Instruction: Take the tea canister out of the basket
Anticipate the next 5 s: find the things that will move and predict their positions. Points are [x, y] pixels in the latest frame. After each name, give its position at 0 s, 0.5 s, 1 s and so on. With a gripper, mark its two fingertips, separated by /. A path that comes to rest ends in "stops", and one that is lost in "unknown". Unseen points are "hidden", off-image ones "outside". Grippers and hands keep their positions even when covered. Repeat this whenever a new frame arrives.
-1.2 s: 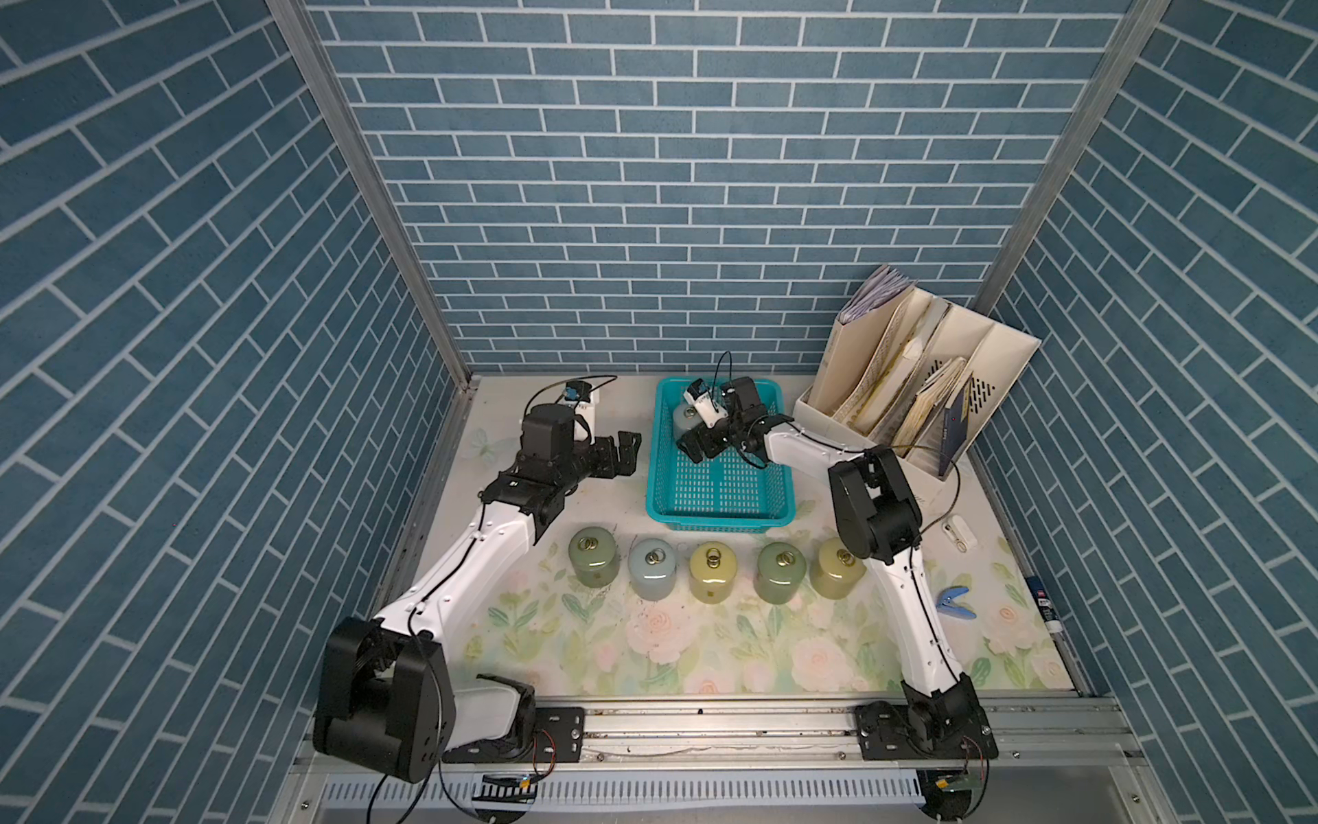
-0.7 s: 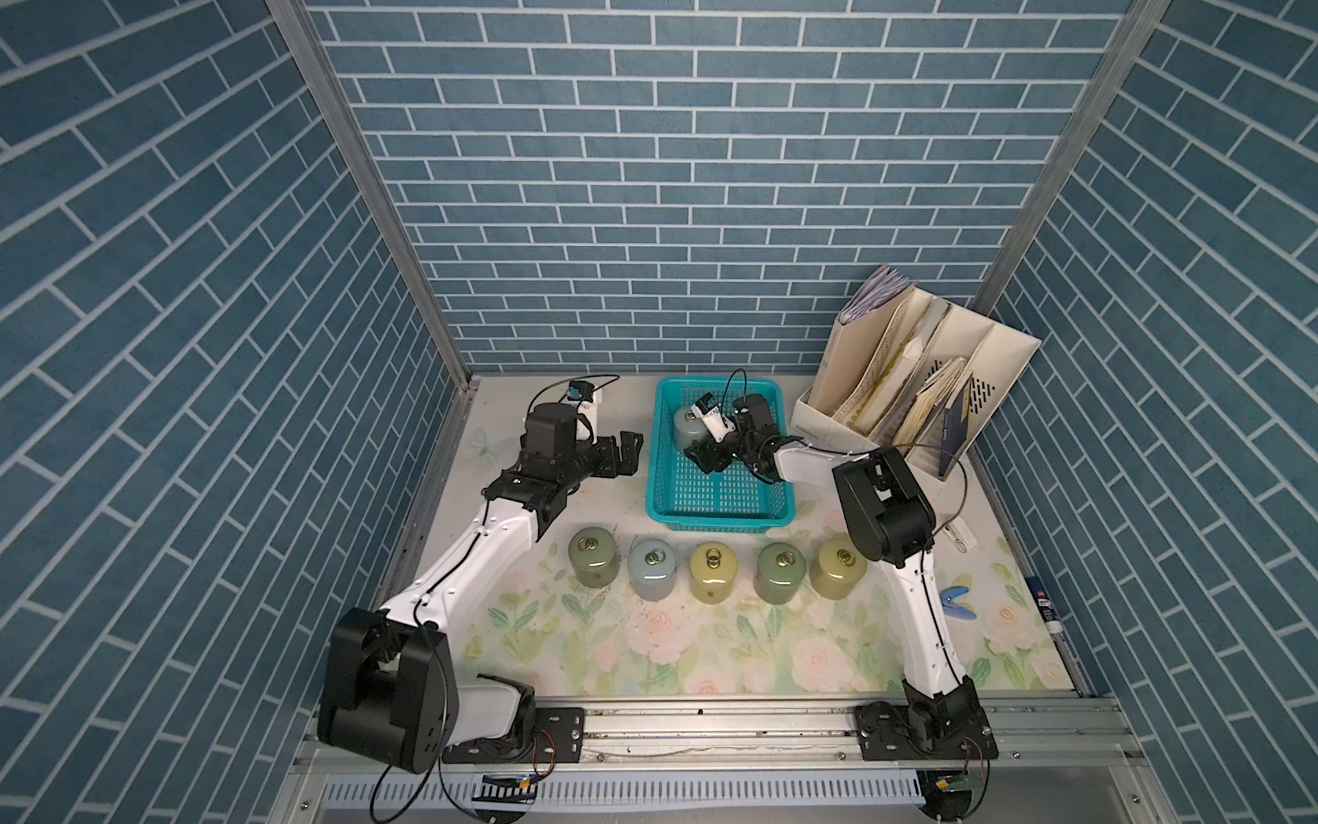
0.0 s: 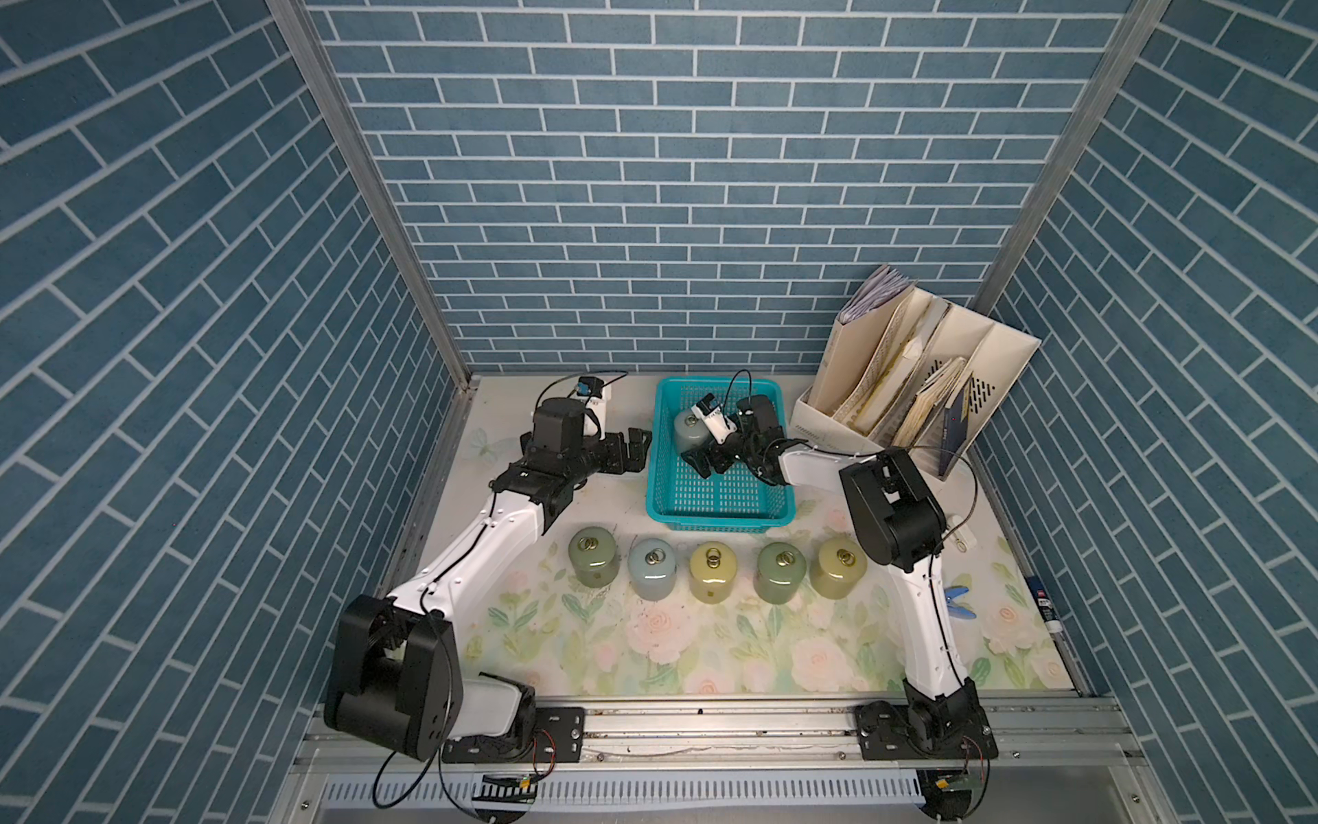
grey-blue tea canister: [692, 428] [692, 428] [704, 443] [665, 422] [573, 490] [528, 533] [525, 546] stops
robot's left gripper: [604, 432]/[650, 436] [604, 432]/[650, 435] [609, 435]/[655, 438] [558, 410]/[610, 406] [455, 422]/[507, 397] [438, 430]/[489, 403] [438, 427]/[490, 400] stops
robot's right gripper: [682, 456]/[710, 430] [673, 437]/[696, 415] [687, 452]/[710, 428] [644, 438]/[666, 402] [556, 513]/[571, 467] [509, 556]/[523, 511] [508, 566]/[523, 522] [509, 568]/[524, 524] [511, 568]/[526, 524] [511, 570]/[528, 519] [521, 525]/[544, 470]

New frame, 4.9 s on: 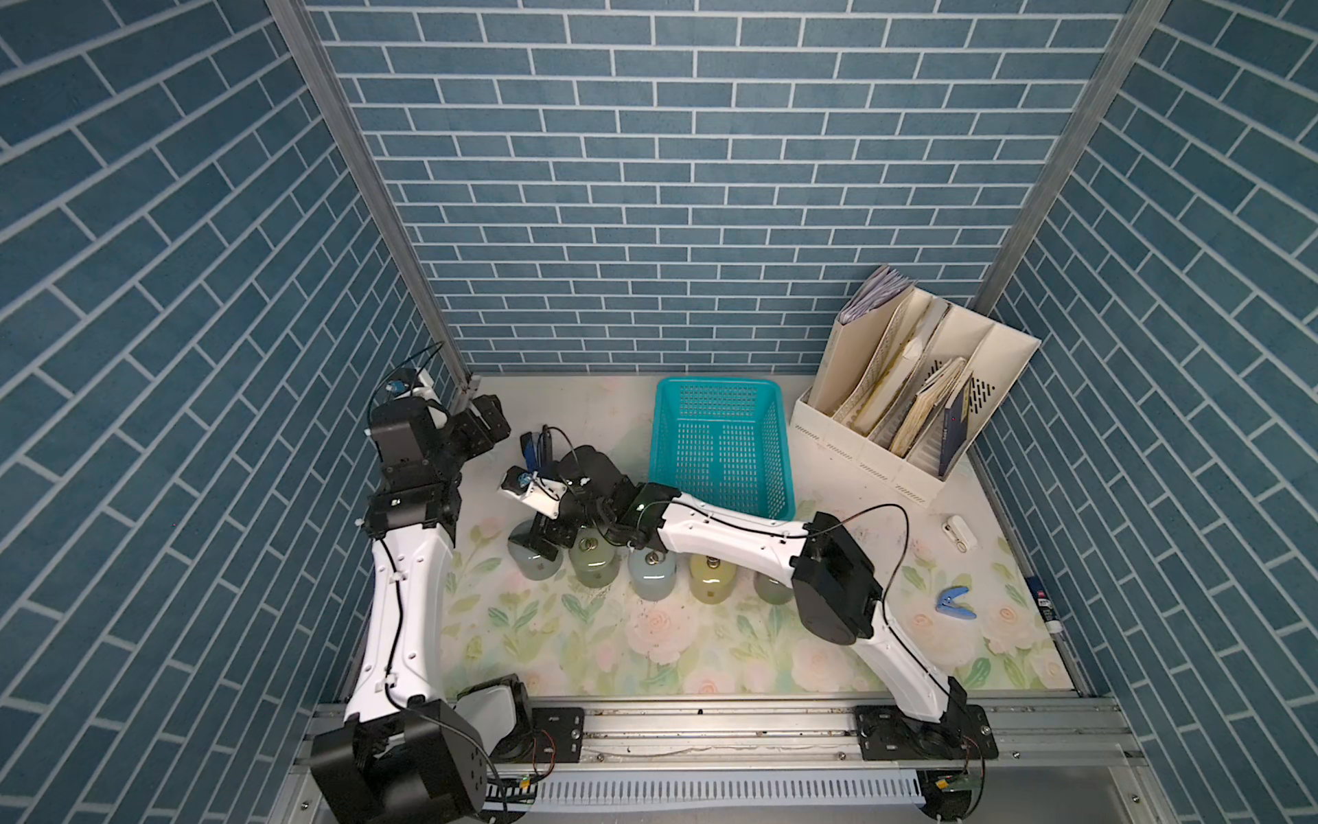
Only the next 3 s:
robot's left gripper: [444, 424]/[495, 399] [469, 454]/[521, 433] [481, 488]/[534, 472] [493, 485]/[547, 474] [503, 485]/[556, 478] [505, 482]/[558, 477] unknown
robot's right gripper: [512, 538]/[533, 484] [611, 464]/[646, 420] [810, 423]/[867, 416] [906, 488]/[962, 505] [884, 483]/[938, 493] [876, 486]/[930, 492] unknown

